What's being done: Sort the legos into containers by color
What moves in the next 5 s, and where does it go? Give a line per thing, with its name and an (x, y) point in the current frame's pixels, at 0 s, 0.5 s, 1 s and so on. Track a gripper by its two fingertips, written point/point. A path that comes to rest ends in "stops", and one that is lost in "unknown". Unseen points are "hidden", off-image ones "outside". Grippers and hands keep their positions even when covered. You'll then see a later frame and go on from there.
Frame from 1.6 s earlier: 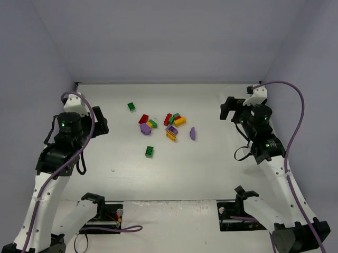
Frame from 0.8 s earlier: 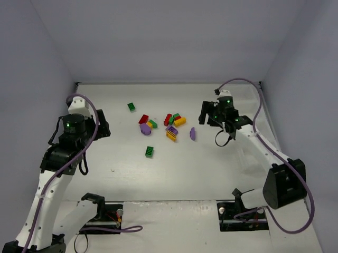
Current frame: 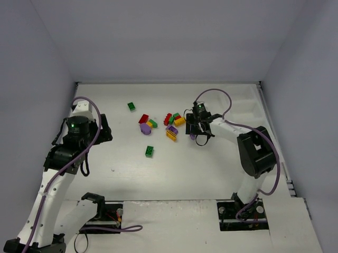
purple curved lego: (193, 133) hidden hidden hidden hidden (236, 99) stops
green rectangular lego: (149, 152) (149, 152) (149, 152) (149, 152) (149, 152) (149, 152) (149, 152) (149, 152) (150, 152) (158, 144) (185, 116)
robot's left gripper: (92, 133)/(110, 130) (92, 134)/(110, 131) (91, 135)/(109, 131) (93, 138)/(110, 134) (93, 137)/(111, 133) (94, 137)/(111, 134) (93, 139)/(110, 135) (91, 145)/(108, 141) (91, 147)/(108, 142) (91, 147)/(108, 142) (94, 144)/(111, 139)
robot's right gripper: (187, 133)/(196, 133) (188, 134)/(194, 134) (192, 123)/(195, 123) (224, 85)/(227, 86) (228, 90)/(231, 90) (232, 87)/(240, 88) (206, 88)/(218, 89) (159, 129)/(172, 128) (143, 150)/(154, 149) (148, 150)/(152, 149) (202, 105)/(206, 107)

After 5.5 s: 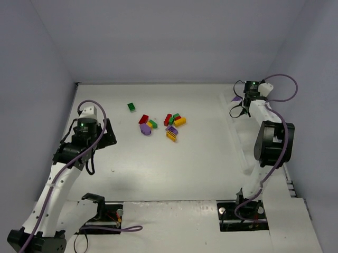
robot's left gripper: (97, 140)/(114, 136) (103, 137)/(119, 133) (115, 126)/(130, 122) (110, 129)/(126, 125) (106, 134)/(122, 130) (105, 135)/(121, 131) (105, 135)/(121, 131) (106, 135)/(121, 130) (105, 135)/(121, 131) (106, 136)/(122, 132) (104, 137)/(120, 133)
robot's right gripper: (246, 106)/(250, 108) (241, 102)/(248, 108) (205, 107)/(212, 108) (174, 136)/(182, 133) (166, 137)/(172, 134) (170, 137)/(172, 135) (223, 117)/(226, 118) (246, 125)/(249, 127) (243, 125)/(251, 131) (183, 121)/(194, 117) (167, 134)/(177, 125)

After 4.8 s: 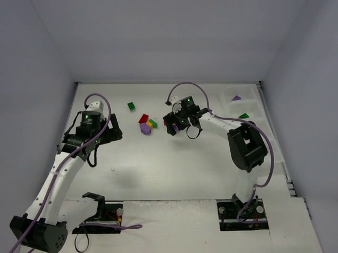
purple rectangular lego: (173, 129) (173, 129) (170, 129) (183, 113) hidden hidden hidden hidden hidden hidden (237, 97)
robot's right gripper: (168, 132)/(178, 124) (166, 135)/(176, 126) (167, 134)/(171, 130) (178, 123)/(182, 121) (224, 94)/(229, 95) (235, 96)/(240, 97) (234, 96)/(238, 98) (235, 96)/(239, 98) (233, 95)/(237, 96) (234, 89)/(238, 91) (236, 87)/(243, 89)

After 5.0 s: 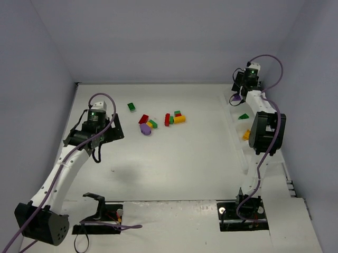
green square lego: (132, 106) (132, 106) (132, 106) (132, 106) (140, 108) (150, 111) (159, 114) (165, 116) (170, 118) (176, 117) hidden
robot's left gripper: (106, 137)/(122, 133) (111, 129)/(127, 124) (124, 113)/(136, 108) (129, 108)/(139, 104) (133, 106)/(134, 105) (140, 100)/(143, 101) (165, 119)/(167, 122) (170, 119)/(172, 122) (172, 119)/(173, 122) (166, 113)/(176, 125) (140, 120)/(156, 124)
robot's right gripper: (235, 86)/(243, 88) (234, 85)/(244, 88) (226, 93)/(236, 97) (213, 108)/(223, 111) (211, 115)/(222, 117) (203, 109)/(211, 110) (181, 107)/(187, 106) (170, 117)/(175, 116) (170, 121)/(172, 121) (174, 118)/(176, 118) (214, 107)/(217, 107)

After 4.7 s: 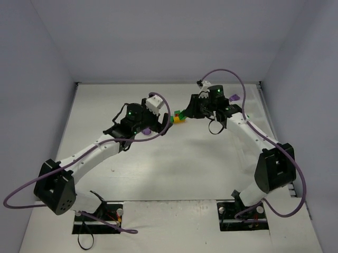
green square lego: (183, 115) hidden hidden hidden hidden hidden (243, 115) (243, 115) hidden hidden hidden
robot's left gripper: (160, 114)/(172, 123) (132, 124)/(149, 126) (113, 134)/(130, 130) (112, 137)/(129, 133) (112, 138)/(129, 134) (112, 138)/(129, 134) (115, 139)/(132, 136) (122, 127)/(139, 126) (136, 115)/(147, 115) (142, 119)/(152, 119) (146, 120)/(149, 120)
robot's right gripper: (184, 114)/(186, 114) (220, 105)/(223, 106) (234, 105)/(237, 106) (244, 105)/(246, 106) (245, 108)/(248, 110) (248, 110)/(250, 111) (242, 107)/(248, 110) (238, 102)/(245, 106) (213, 112)/(222, 115) (210, 119)/(219, 121) (209, 119)/(217, 121)

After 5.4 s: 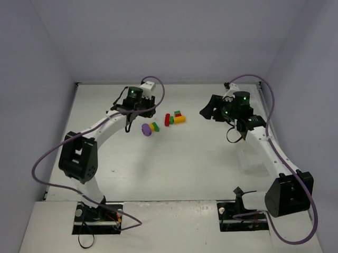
red lego: hidden (169, 113) (171, 114) (173, 115) (175, 117) (184, 119) (228, 126) (258, 144) (260, 152) (260, 156) (259, 157)
robot's left gripper: (152, 111)/(155, 112) (169, 115)/(171, 118) (171, 116)/(173, 119) (171, 118)/(174, 121) (174, 118)/(176, 121) (167, 113)/(178, 125) (149, 116)/(164, 123) (144, 121)/(160, 128) (143, 123)/(158, 130) (139, 126)/(155, 131) (139, 123)/(151, 130)
robot's right gripper: (200, 113)/(208, 114) (173, 114)/(180, 113) (171, 116)/(177, 115) (171, 115)/(176, 115) (171, 118)/(173, 118) (177, 119)/(179, 119) (228, 122)/(231, 123) (262, 140)/(264, 142) (265, 140)/(271, 147) (241, 120)/(250, 126) (203, 121)/(212, 122)

